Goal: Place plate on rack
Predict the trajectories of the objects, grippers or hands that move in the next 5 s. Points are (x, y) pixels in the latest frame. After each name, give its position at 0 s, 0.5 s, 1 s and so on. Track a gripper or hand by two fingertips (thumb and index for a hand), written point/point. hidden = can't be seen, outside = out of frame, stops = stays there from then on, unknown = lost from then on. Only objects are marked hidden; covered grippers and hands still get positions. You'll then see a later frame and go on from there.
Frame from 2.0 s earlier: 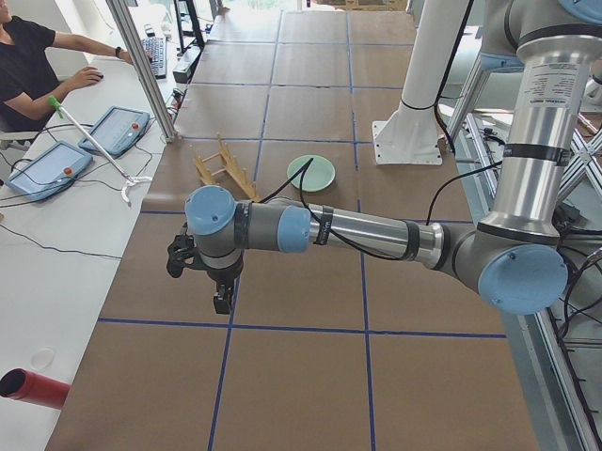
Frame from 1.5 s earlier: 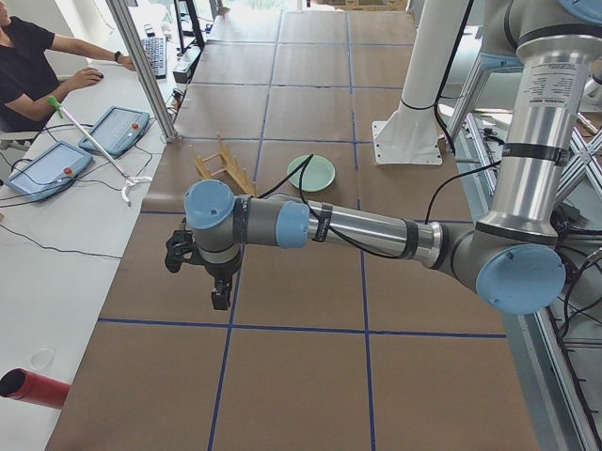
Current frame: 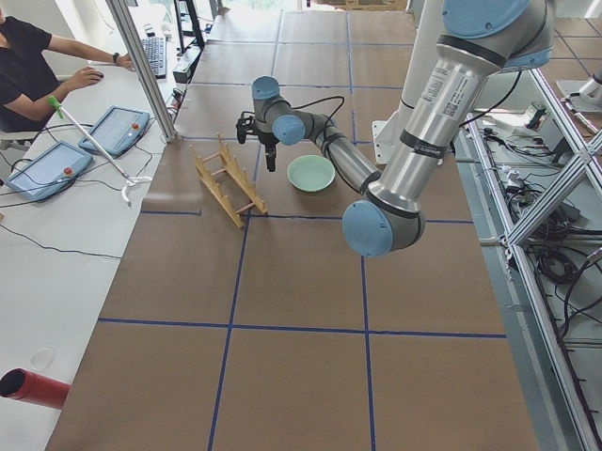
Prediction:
light green plate: (311, 173) (311, 173) (311, 173) (311, 173) (308, 170) (301, 163) (288, 151) (259, 126) (237, 124) (216, 123) (195, 123)
black robot gripper: (271, 172)/(272, 168) (294, 162)/(295, 158) (300, 162)/(301, 158) (304, 164)/(305, 159) (304, 159)/(304, 155) (298, 148)/(299, 144) (286, 133)/(287, 130) (260, 109)/(262, 106) (238, 108)/(239, 106) (215, 109)/(217, 107) (193, 111)/(195, 109)
human hand on the left: (92, 70)/(103, 74) (92, 70)/(103, 74) (79, 82)/(89, 87) (64, 94)/(72, 102) (56, 100)/(63, 110) stops

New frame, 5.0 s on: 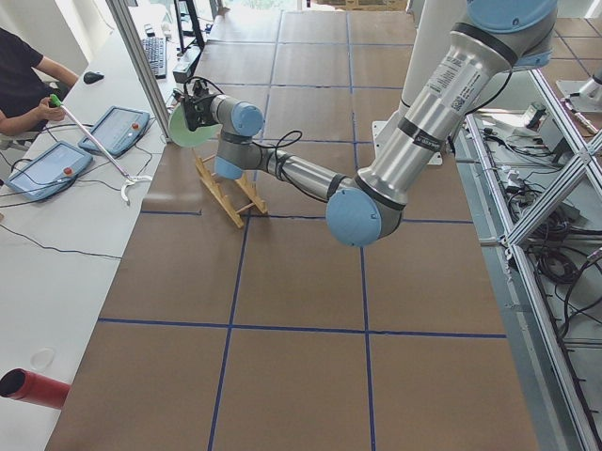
light green plate: (193, 123) (199, 129) (203, 134) (206, 139) (208, 144) stops
black robot gripper: (191, 111)/(193, 109) (198, 115)/(200, 113) (202, 120)/(204, 118) (205, 126)/(207, 124) (208, 130)/(210, 128) (208, 128)/(212, 125) (212, 151)/(216, 147) (219, 195)/(223, 191) (226, 237)/(229, 232) (232, 275)/(235, 270) (238, 313)/(241, 307)

